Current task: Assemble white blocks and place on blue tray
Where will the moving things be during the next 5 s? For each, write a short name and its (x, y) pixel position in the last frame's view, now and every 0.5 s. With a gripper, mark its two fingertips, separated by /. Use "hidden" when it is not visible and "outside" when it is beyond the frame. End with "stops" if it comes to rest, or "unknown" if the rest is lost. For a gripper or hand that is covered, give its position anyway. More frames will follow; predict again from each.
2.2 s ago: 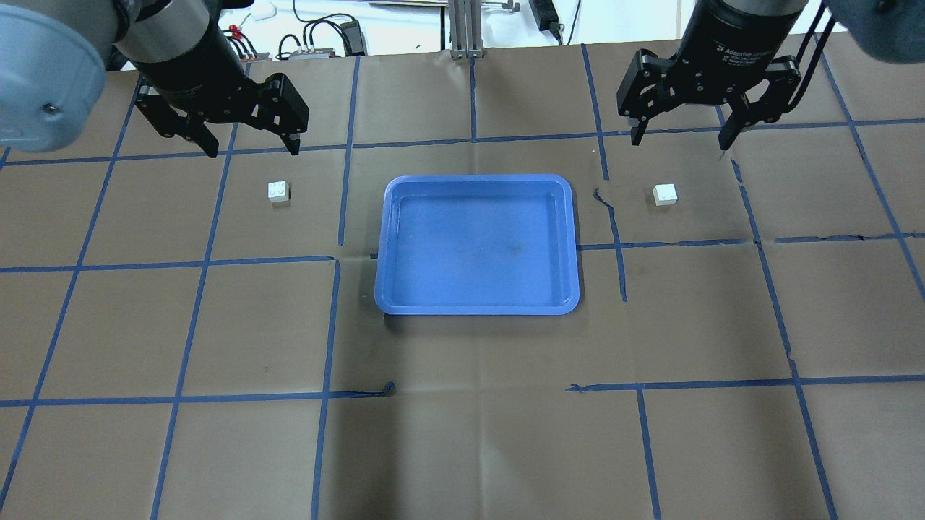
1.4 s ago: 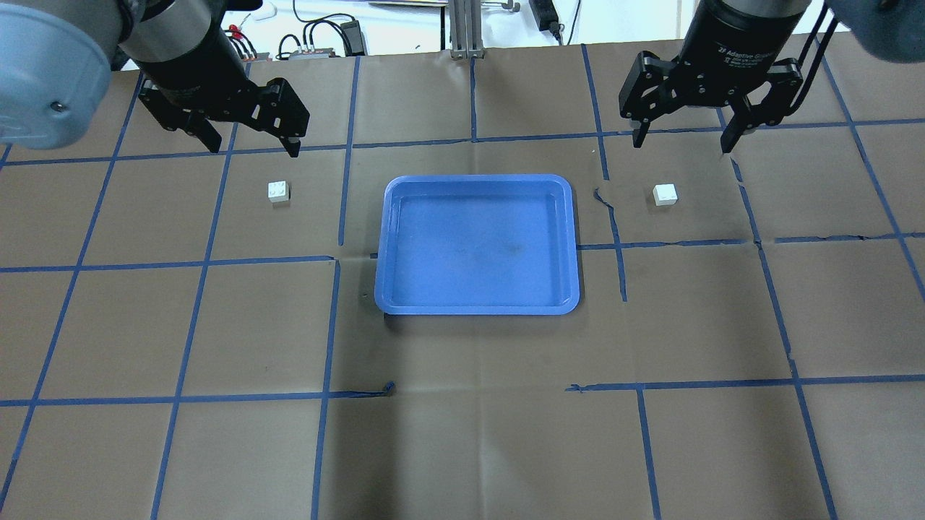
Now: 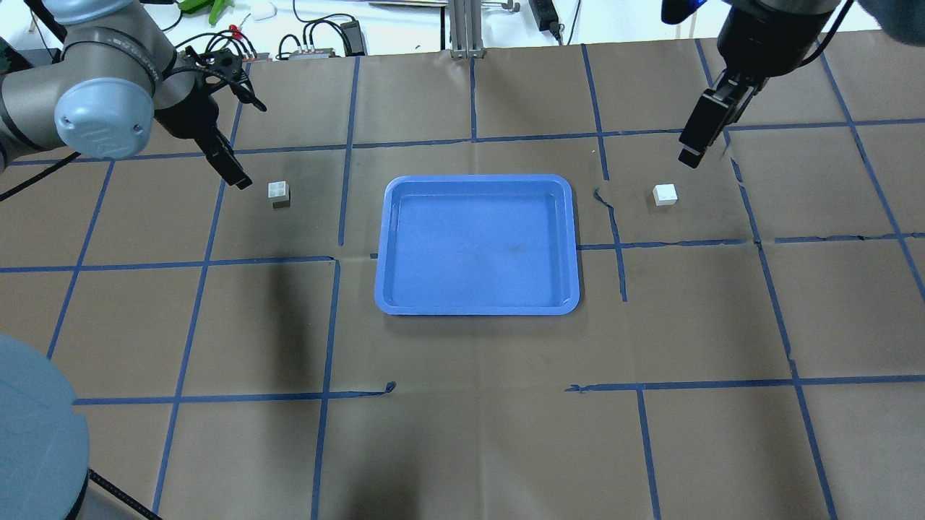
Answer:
white block: (277, 192) (277, 192) (277, 192) (277, 192) (277, 192) (277, 192) (281, 189) (291, 186) (357, 195) (423, 204) (458, 224)
white block: (665, 195) (665, 195) (665, 195) (665, 195) (665, 195) (665, 195) (665, 195) (665, 195) (668, 191) (670, 187) (678, 170)
robot's left gripper: (225, 147)/(246, 183) (240, 144)/(244, 184) (254, 157)/(259, 194) (263, 169)/(268, 205) (269, 176)/(272, 211) (271, 179)/(274, 211) (274, 188)/(276, 204) (287, 178)/(288, 193) (357, 177)/(356, 193) (424, 194)/(423, 211) (452, 218)/(451, 235)
robot's right gripper: (690, 160)/(727, 119) (758, 140)/(759, 89) (755, 144)/(739, 98) (722, 167)/(708, 124) (685, 196)/(678, 152) (672, 217)/(665, 175) (670, 220)/(663, 179) (670, 213)/(664, 177) (666, 208)/(662, 186) (667, 201)/(664, 185) (677, 180)/(675, 163)

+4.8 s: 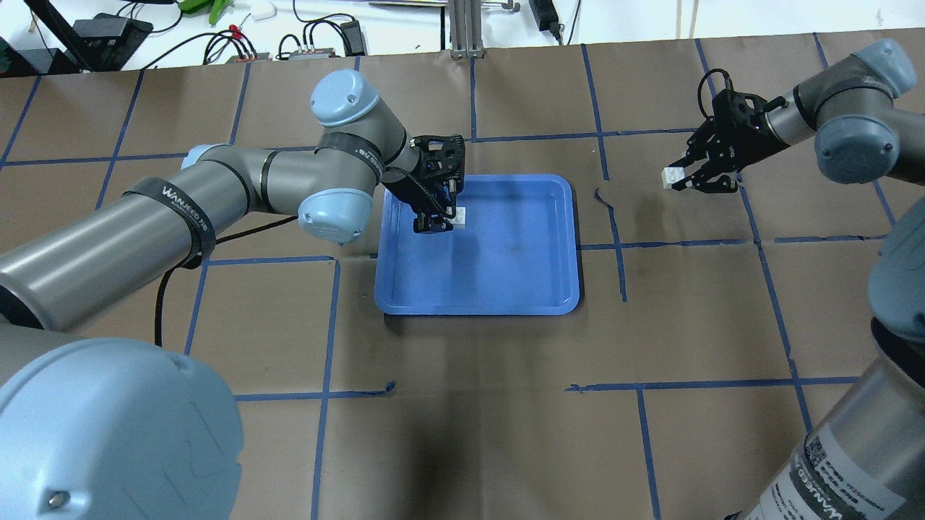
white block: (455, 217) (464, 236) (470, 249) (469, 254) stops
white block: (673, 178) (680, 164) (675, 167) (669, 172) (661, 178) (643, 184) (602, 206) (555, 227) (523, 238) (503, 245) (495, 250)
robot's left gripper: (447, 209)/(446, 226) (458, 229)/(458, 246) (464, 241)/(463, 258) (463, 247)/(461, 265) (460, 236)/(458, 272) (433, 217)/(431, 264) (383, 211)/(385, 261) (338, 179)/(355, 230) (313, 163)/(359, 199) (291, 158)/(355, 176) (280, 162)/(348, 173)
robot's right gripper: (673, 187)/(671, 170) (685, 171)/(682, 153) (673, 182)/(670, 163) (666, 187)/(663, 168) (664, 188)/(661, 169) (647, 195)/(643, 176) (605, 217)/(600, 199) (555, 242)/(552, 224) (518, 249)/(518, 231) (501, 255)/(502, 237) (493, 262)/(494, 244)

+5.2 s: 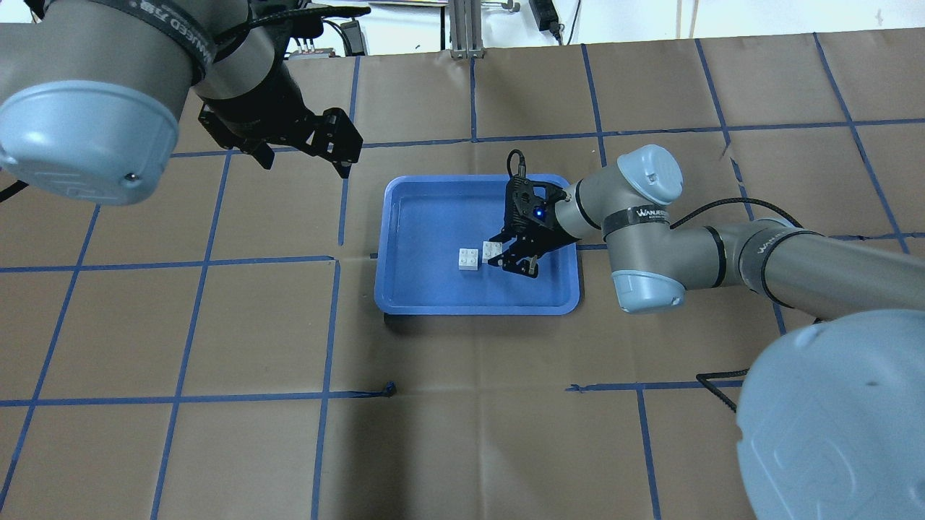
robot's left gripper: (275, 163)/(345, 171) (266, 163)/(337, 169) (265, 163)/(336, 169) (260, 161)/(331, 166) stops

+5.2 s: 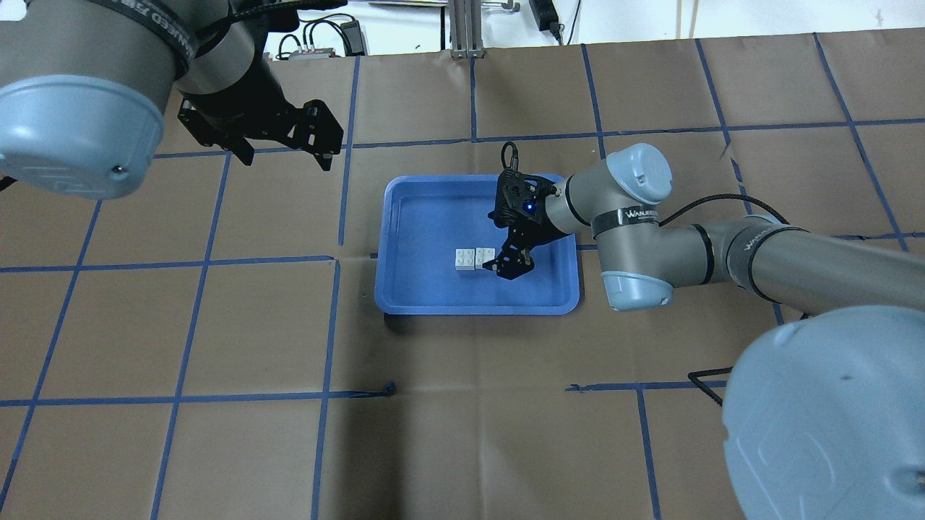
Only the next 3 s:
robot's right gripper: (485, 264)/(491, 219) (487, 231)/(498, 186) (522, 201)/(544, 162) (568, 178)/(616, 154) (602, 161)/(668, 156) (624, 145)/(701, 145) (625, 143)/(702, 144)

